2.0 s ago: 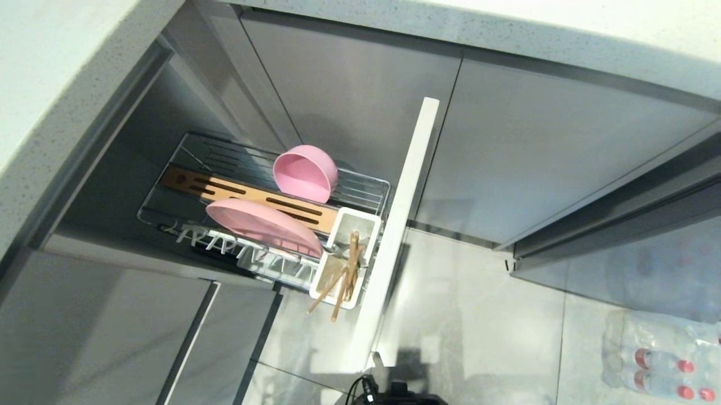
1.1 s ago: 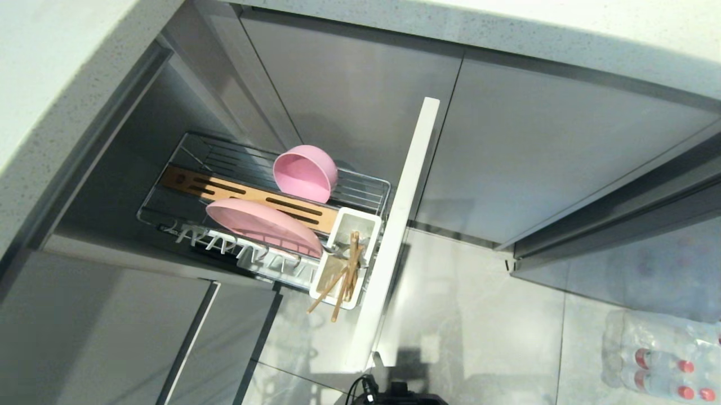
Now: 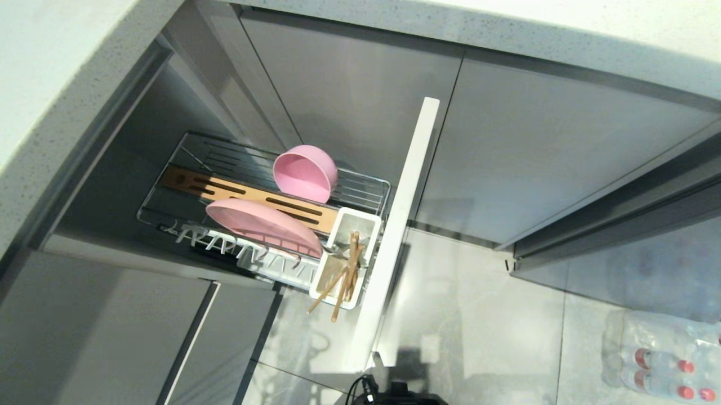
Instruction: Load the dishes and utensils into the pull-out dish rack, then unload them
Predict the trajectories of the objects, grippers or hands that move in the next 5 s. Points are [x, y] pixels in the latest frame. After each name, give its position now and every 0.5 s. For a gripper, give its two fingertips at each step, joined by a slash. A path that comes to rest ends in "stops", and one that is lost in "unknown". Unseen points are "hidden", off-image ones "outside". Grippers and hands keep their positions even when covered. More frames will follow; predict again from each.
robot's left gripper: outside outside outside outside outside outside [143, 74]/[143, 71] [249, 140]/[249, 138] [256, 207]/[280, 176] [250, 235]/[289, 185] [242, 242]/[285, 189]

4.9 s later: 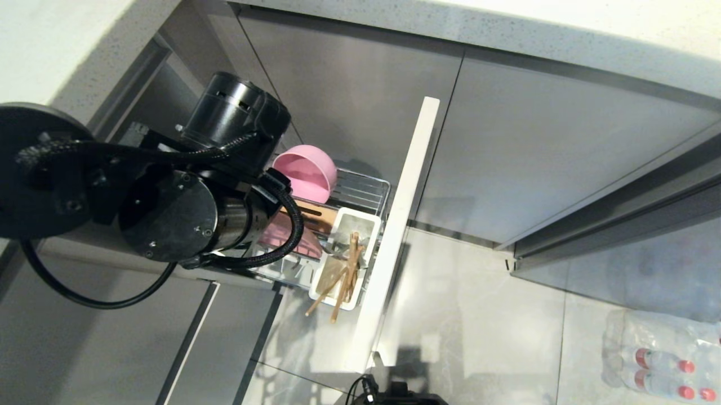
pink plate: [264, 228] [264, 228] [264, 228] [262, 229] [258, 229] [250, 210] hidden hidden hidden hidden hidden
robot's left gripper: [243, 240]/[285, 187] [244, 246]/[286, 193] [246, 248]/[286, 197] [268, 223]/[274, 215] [273, 224]/[279, 216] [277, 193]/[282, 186] [250, 128]/[255, 117] outside outside stops

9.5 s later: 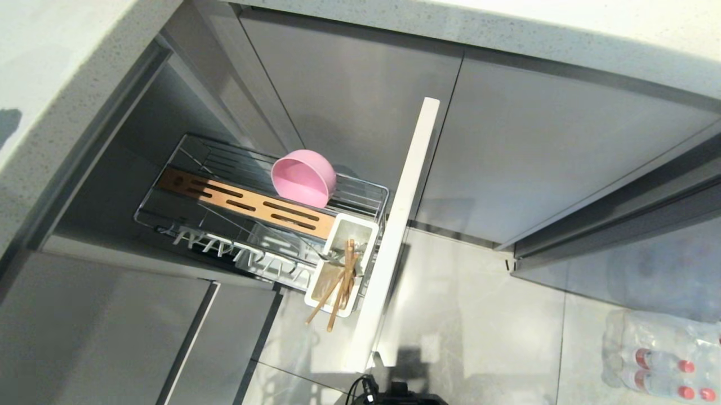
robot's left gripper: outside outside outside outside outside [133, 52]/[134, 50] [235, 130]/[236, 129] [282, 176]/[283, 175] [283, 183]/[303, 170] [290, 177]/[327, 150] [291, 179]/[333, 149]

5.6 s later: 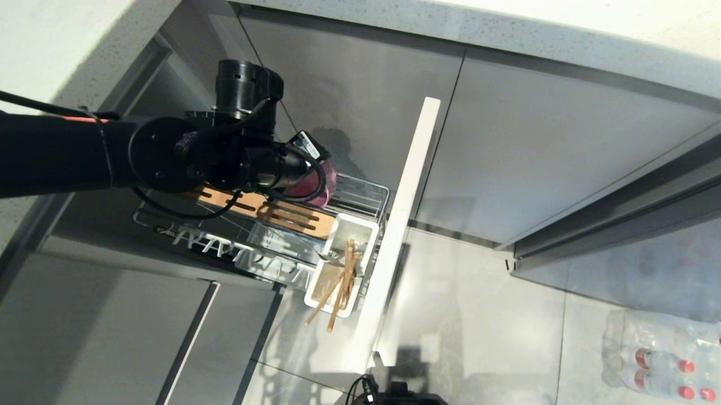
pink bowl: [304, 180] [289, 171] [275, 169] [238, 108] [74, 9] hidden hidden hidden hidden hidden hidden
robot's left gripper: [296, 179]/[329, 155] [312, 166]/[312, 166] [307, 152]/[308, 151] [275, 80]/[276, 79] outside outside stops

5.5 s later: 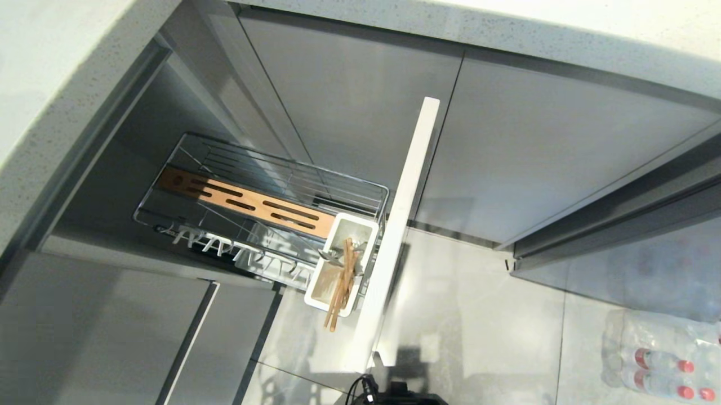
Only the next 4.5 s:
robot's left gripper: outside outside outside outside outside outside outside [38, 35]/[37, 33] [138, 197]/[138, 197] [208, 177]/[208, 179]

